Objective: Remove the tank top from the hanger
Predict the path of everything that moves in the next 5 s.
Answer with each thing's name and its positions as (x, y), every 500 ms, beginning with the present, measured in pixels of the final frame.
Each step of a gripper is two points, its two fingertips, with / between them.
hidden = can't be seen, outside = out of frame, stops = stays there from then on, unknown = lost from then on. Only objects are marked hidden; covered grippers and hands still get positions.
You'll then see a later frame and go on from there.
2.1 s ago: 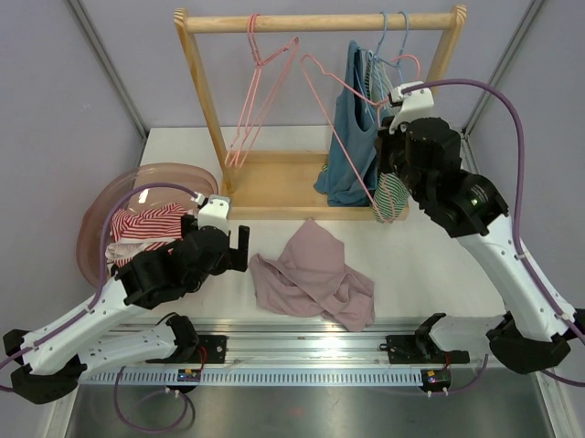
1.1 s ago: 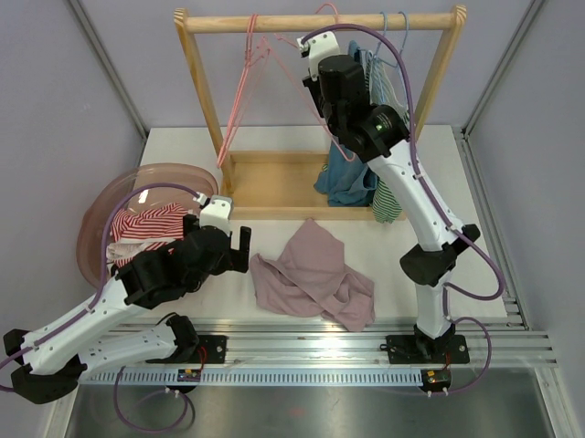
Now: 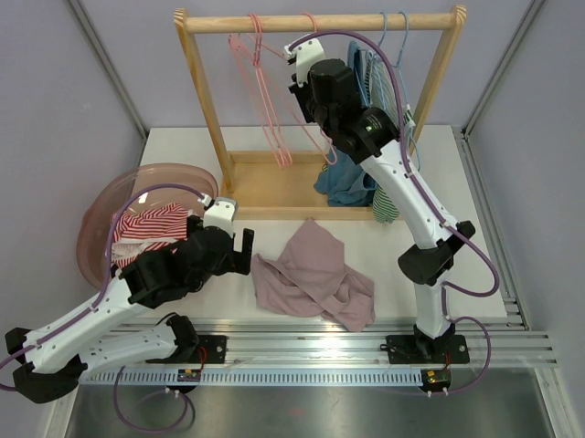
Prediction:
pink hanger: (292, 89) (304, 89) (294, 89) (314, 91) (301, 91) stops
mauve tank top: (314, 278) (314, 278) (314, 278) (315, 279) (299, 270) (240, 235) (183, 209) (170, 211) stops
robot's left gripper: (215, 241)/(250, 250) (236, 241)/(269, 252) (292, 267)/(320, 285) (306, 282)/(326, 296) (300, 282)/(301, 283) (227, 219)/(228, 219) (143, 184)/(144, 184) (135, 186)/(164, 170) (154, 194)/(188, 181) (198, 224)/(232, 222) (199, 226)/(232, 225)
robot's right gripper: (306, 97)/(309, 95) (303, 114)/(331, 100) (349, 175)/(381, 149) (358, 213)/(384, 184) (365, 221)/(390, 190) (362, 219)/(387, 189) (362, 216)/(387, 186) (364, 200)/(395, 178) (365, 158)/(406, 153) (369, 102)/(397, 100) (359, 94)/(372, 92)

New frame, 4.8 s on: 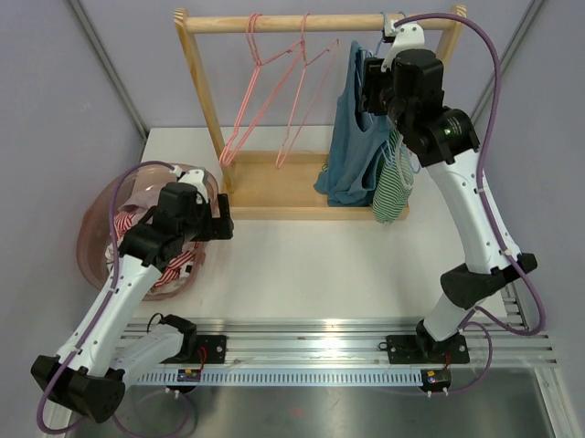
blue tank top: (353, 141) (348, 141) (346, 134) (355, 154) (364, 186) (354, 226) (352, 232) (343, 231) (327, 238) (333, 263) (343, 272)
light blue hanger: (375, 95) (365, 93) (364, 84) (377, 110) (394, 143) (379, 178) (380, 182) (376, 197) (364, 191) (376, 137) (401, 124)
robot's left gripper: (199, 226)/(232, 225) (201, 226)/(234, 226) (210, 223)/(242, 227) (202, 186)/(236, 192) (205, 112)/(242, 125) (278, 135)/(314, 162) (291, 139)/(315, 154) (275, 143)/(276, 144) (234, 148)/(235, 148) (291, 227)/(291, 227) (293, 251)/(294, 251)
robot's right gripper: (362, 90)/(382, 88) (363, 93)/(363, 93) (362, 84)/(362, 84) (375, 112)/(375, 112) (408, 147)/(408, 147) (381, 182)/(381, 182) (381, 187)/(381, 187) (383, 203)/(383, 203) (386, 227)/(386, 227) (383, 158)/(383, 158) (394, 168)/(394, 168)

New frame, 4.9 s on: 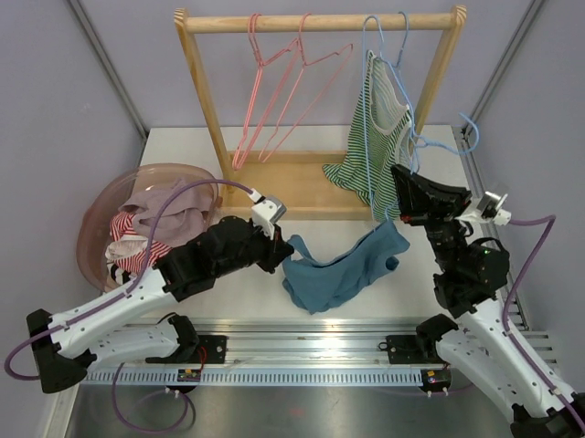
blue tank top: (344, 269) (340, 290) (338, 290) (338, 290) (338, 290) (338, 290) (338, 290) (338, 290) (339, 290) (342, 290) (271, 249)
light blue hanger: (400, 123) (402, 126) (393, 124) (347, 101) (317, 93) (316, 87) (317, 88) (320, 89) (315, 89) (323, 89) (317, 89)
robot's left gripper: (293, 249)/(293, 249) (290, 263)/(291, 263) (265, 248)/(293, 258) (237, 240)/(272, 251) (222, 243)/(257, 254) (229, 245)/(263, 256) (241, 246)/(275, 259) (276, 257)/(306, 272) (299, 274)/(325, 292) (312, 287)/(313, 287) (256, 244)/(258, 244)
robot's right gripper: (395, 164)/(395, 164) (405, 152)/(405, 152) (387, 134)/(387, 134) (340, 97)/(340, 97) (306, 92)/(306, 92) (310, 87)/(310, 87) (311, 93)/(311, 93) (314, 113)/(351, 105) (355, 172)/(387, 155) (356, 209)/(384, 186) (357, 210)/(384, 188)

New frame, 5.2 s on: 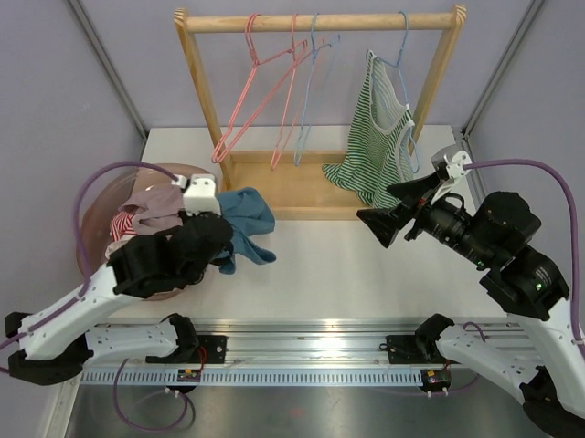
blue tank top: (236, 228) (153, 208) (156, 203) (164, 217) stops
green striped tank top: (377, 149) (377, 149) (377, 149) (377, 149) (377, 149) (377, 149) (371, 147) (367, 140) (370, 136) (380, 168) (386, 200)
light blue hanger: (398, 93) (398, 93) (398, 93) (398, 93) (398, 93) (398, 93) (388, 97) (379, 93) (390, 92) (413, 135) (424, 173)
robot's left gripper: (220, 220)/(222, 220) (139, 191)/(141, 190) (113, 188)/(145, 166) (149, 177)/(183, 162) (201, 208)/(235, 206) (218, 226)/(252, 230) (219, 228)/(252, 234) (220, 228)/(253, 235) (226, 220)/(257, 229) (242, 146)/(278, 164) (302, 116)/(340, 147)
robot's right gripper: (358, 210)/(386, 187) (366, 214)/(393, 189) (376, 206)/(406, 186) (389, 164)/(430, 162) (383, 120)/(424, 121) (379, 93)/(408, 91) (383, 95)/(385, 95) (378, 86)/(378, 86) (393, 92)/(394, 92) (417, 142)/(418, 142) (435, 181)/(436, 181)

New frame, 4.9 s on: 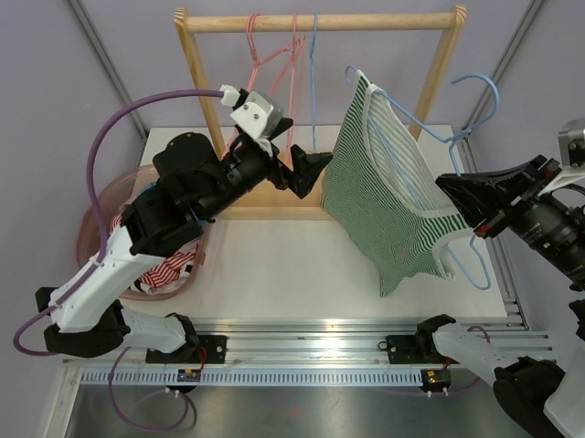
green striped tank top: (388, 192) (378, 213) (369, 220) (360, 227) (353, 230) (355, 245) (363, 250) (359, 275) (349, 280) stops
light blue hanger: (430, 168) (416, 182) (414, 189) (409, 193) (400, 203) (404, 169) (427, 104) (458, 97) (434, 139) (406, 126) (386, 84)
robot's left gripper: (293, 121)/(330, 151) (313, 116)/(348, 143) (323, 121)/(338, 132) (320, 130)/(320, 130) (289, 121)/(289, 121) (308, 148)/(308, 148) (334, 234)/(334, 234) (308, 260)/(308, 260) (284, 250)/(285, 250) (260, 240)/(292, 252) (255, 247)/(286, 262)
robot's right gripper: (439, 174)/(439, 173) (417, 189)/(417, 189) (416, 194)/(416, 193) (410, 194)/(410, 193) (412, 209)/(413, 209) (418, 215)/(418, 214) (423, 148)/(423, 148) (452, 138)/(452, 137) (426, 149)/(426, 149) (404, 126)/(404, 126) (384, 80)/(384, 80)

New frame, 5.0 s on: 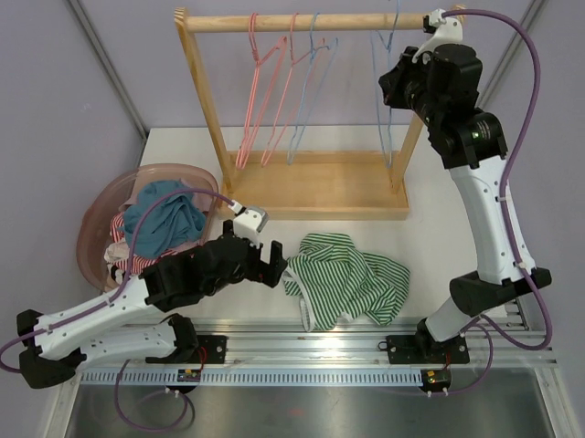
green striped tank top: (347, 280) (347, 280) (347, 280) (351, 280) (328, 275) (280, 254) (191, 210) (156, 209) (153, 220) (148, 218) (146, 217)
light blue hanger: (386, 84) (382, 92) (379, 91) (377, 93) (377, 93) (375, 91) (381, 92) stops
robot's left gripper: (255, 247)/(286, 262) (274, 252)/(304, 271) (302, 256)/(329, 277) (319, 269)/(344, 290) (330, 285)/(330, 285) (270, 250)/(270, 250) (179, 210)/(179, 209) (123, 192)/(123, 191) (144, 225)/(144, 225) (112, 210)/(134, 181) (129, 197)/(170, 185)
robot's right gripper: (384, 80)/(384, 80) (369, 95)/(396, 98) (396, 140)/(433, 139) (391, 196)/(420, 179) (387, 207)/(414, 188) (387, 206)/(414, 187) (388, 204)/(415, 184) (386, 195)/(411, 174) (376, 198)/(398, 177) (388, 205)/(416, 191) (421, 216)/(459, 218)

